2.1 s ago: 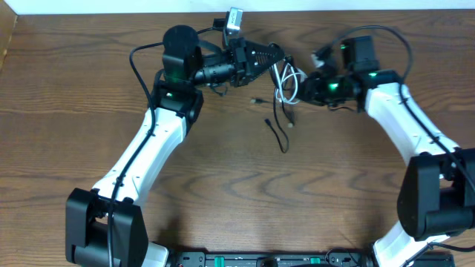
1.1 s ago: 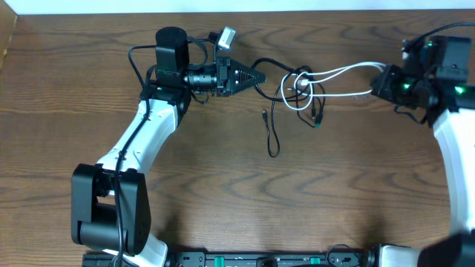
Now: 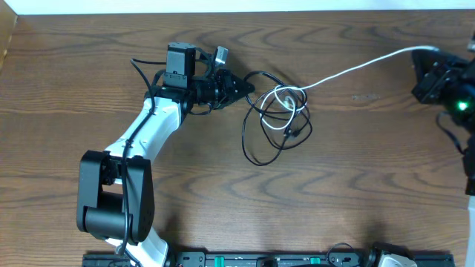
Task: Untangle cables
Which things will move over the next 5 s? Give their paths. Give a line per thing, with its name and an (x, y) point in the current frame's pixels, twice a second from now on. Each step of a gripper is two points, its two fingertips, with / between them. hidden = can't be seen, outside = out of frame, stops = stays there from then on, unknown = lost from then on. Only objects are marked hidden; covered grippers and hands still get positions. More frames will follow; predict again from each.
white cable: (312, 93) (283, 98) (260, 101) (262, 95) (263, 98) (270, 95) (298, 88) (303, 98) (310, 104) (291, 107) (255, 96)
black USB cable: (269, 119) (264, 117) (261, 112) (263, 104) (259, 108) (258, 108) (258, 85) (243, 83) (246, 82) (240, 86) (234, 91)
black USB cable: (282, 111) (272, 108) (264, 105) (264, 99) (264, 100) (263, 100) (266, 88) (252, 80) (254, 80) (248, 84) (242, 87)
robot's left gripper: (253, 88)/(253, 88) (255, 83)/(256, 83) (265, 56)/(265, 55) (269, 53)/(269, 52) (269, 53)/(269, 52) (264, 52)/(264, 51) (237, 43)/(237, 43) (222, 36)/(222, 36) (223, 37)/(222, 36) (222, 35)/(222, 34) (243, 37)/(243, 36)
robot's right gripper: (417, 48)/(417, 48) (398, 59)/(415, 63) (348, 59)/(367, 60) (290, 69)/(299, 62) (258, 86)/(264, 80) (287, 81)/(287, 81) (350, 103)/(350, 103) (360, 125)/(360, 125) (373, 134)/(373, 134) (369, 140)/(370, 141) (327, 94)/(341, 95)

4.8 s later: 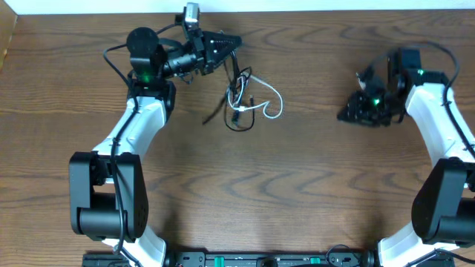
white cable: (253, 97) (259, 93) (272, 95) (284, 96) (289, 92) (283, 91) (271, 92) (258, 92) (249, 93) (244, 98) (240, 103)
black USB cable: (232, 92) (238, 89) (252, 89) (262, 88) (261, 81) (255, 76) (245, 74) (235, 71) (230, 69) stops
black USB cable: (239, 89) (246, 85) (259, 85) (269, 85) (270, 77) (264, 74) (253, 74) (242, 74) (237, 72) stops
robot's left gripper: (240, 40)/(240, 40) (246, 28)/(246, 28) (268, 29)/(268, 28) (271, 27)/(271, 27) (269, 29)/(269, 28) (228, 40)/(228, 39) (223, 50)/(223, 49) (224, 49)/(224, 49) (230, 25)/(230, 25) (229, 19)/(228, 18) (238, 19)/(237, 18)
robot's right gripper: (339, 117)/(347, 119) (295, 81)/(309, 75) (270, 87)/(282, 80) (268, 76)/(277, 73) (279, 81)/(279, 81) (332, 97)/(332, 97) (424, 55)/(424, 55) (371, 62)/(384, 63) (300, 69)/(321, 69) (259, 80)/(279, 78) (254, 93)/(273, 92)

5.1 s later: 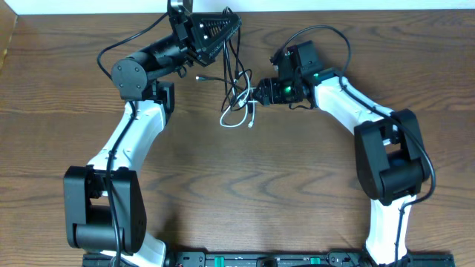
white cable: (240, 104) (232, 114) (231, 122) (230, 121) (229, 122) (245, 136) (298, 125) (332, 119) (315, 121) (317, 120) (316, 112)
black USB cable: (229, 68) (227, 72) (227, 74) (226, 74) (221, 76) (221, 90) (245, 95) (267, 103) (263, 119) (261, 118) (257, 113)
black USB cable: (236, 73) (234, 77) (232, 80) (231, 79) (227, 80) (226, 95) (252, 102) (275, 108) (267, 122) (264, 123) (260, 120)
robot's left gripper: (237, 19)/(237, 18) (237, 18)/(237, 18) (239, 19)/(239, 18) (239, 20)/(239, 19) (236, 18)/(236, 18) (219, 29)/(219, 29) (223, 40)/(223, 40) (221, 59)/(221, 58) (228, 85)/(229, 84) (224, 88)/(225, 87) (220, 86)/(221, 86)
robot's right gripper: (254, 96)/(272, 95) (251, 110)/(261, 111) (272, 133)/(272, 133) (256, 115)/(267, 117) (242, 123)/(253, 125) (264, 148)/(281, 150) (323, 118)/(345, 122) (362, 109)/(378, 116) (319, 105)/(336, 110) (304, 116)/(323, 116) (316, 104)/(316, 104)

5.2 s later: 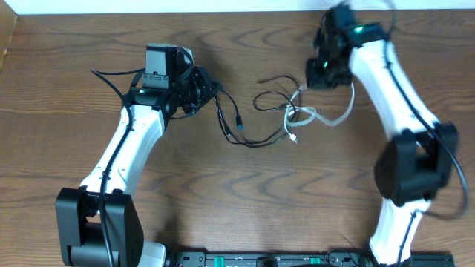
white cable: (315, 110) (304, 49) (342, 52) (334, 74) (340, 68) (347, 60) (373, 48) (400, 36) (436, 22) (462, 37) (450, 69)
black USB cable: (256, 111) (251, 97) (251, 111) (256, 105) (254, 99) (252, 93) stops
black USB cable: (258, 119) (256, 108) (271, 115) (278, 117) (284, 114) (291, 111) (291, 110) stops
robot's left gripper: (219, 86)/(220, 85) (215, 88)/(220, 83) (211, 89)/(220, 80) (211, 89)/(220, 80) (210, 89)/(219, 80) (209, 91)/(222, 79) stops
robot's right gripper: (311, 79)/(311, 79) (327, 2)/(327, 2) outside (361, 30)/(361, 30) outside outside outside outside outside outside (426, 26)/(459, 38)

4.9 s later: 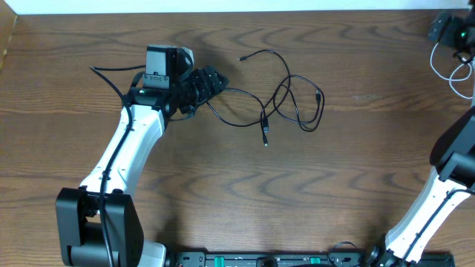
white cable: (454, 71) (421, 58) (415, 76) (416, 72) (418, 68) (401, 91) (408, 92) stops
black USB cable: (254, 93) (255, 93) (255, 93) (255, 93) (255, 93) (255, 93) (256, 93) (257, 93) (257, 93) (257, 93) (255, 68)
black USB cable: (291, 106) (291, 106) (291, 106) (291, 106) (291, 106) (291, 106) (291, 106) (291, 106) (292, 103) (293, 100) (317, 52)
robot's left gripper: (207, 94)/(227, 81) (223, 97)/(245, 89) (224, 98)/(246, 90) (224, 97)/(245, 90) (223, 97)/(244, 89) (223, 98)/(244, 90) (224, 97)/(245, 90) (224, 97)/(245, 89) (209, 104)/(230, 96) (205, 104)/(226, 95) (205, 103)/(225, 96)
robot's right gripper: (431, 25)/(464, 37) outside/(462, 16) (457, 9)/(450, 46) outside/(435, 38) outside/(456, 27) (456, 72)/(443, 96) (446, 44)/(452, 75) (327, 60)/(347, 65) (286, 93)/(304, 86) (291, 96)/(291, 96) outside

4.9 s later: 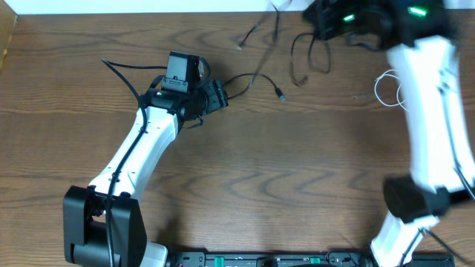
black USB cable: (255, 63) (256, 87) (256, 97) stops
black USB cable: (308, 48) (353, 69) (414, 51) (453, 58) (460, 76) (447, 71) (444, 67) stops
robot's left gripper: (204, 103)/(226, 95) (200, 106)/(213, 101) (197, 107)/(213, 100) (196, 107)/(214, 100) (196, 107)/(214, 100) (196, 106)/(215, 99) (176, 101)/(197, 91) (170, 106)/(193, 93) (163, 106)/(186, 92) (153, 109)/(175, 93) (135, 115)/(156, 97)
robot's right gripper: (307, 12)/(307, 12) outside outside outside outside (420, 19)/(450, 34) (306, 56)/(329, 49) (261, 96)/(278, 83) (247, 115)/(257, 103) (243, 134)/(253, 123) (228, 136)/(236, 127)

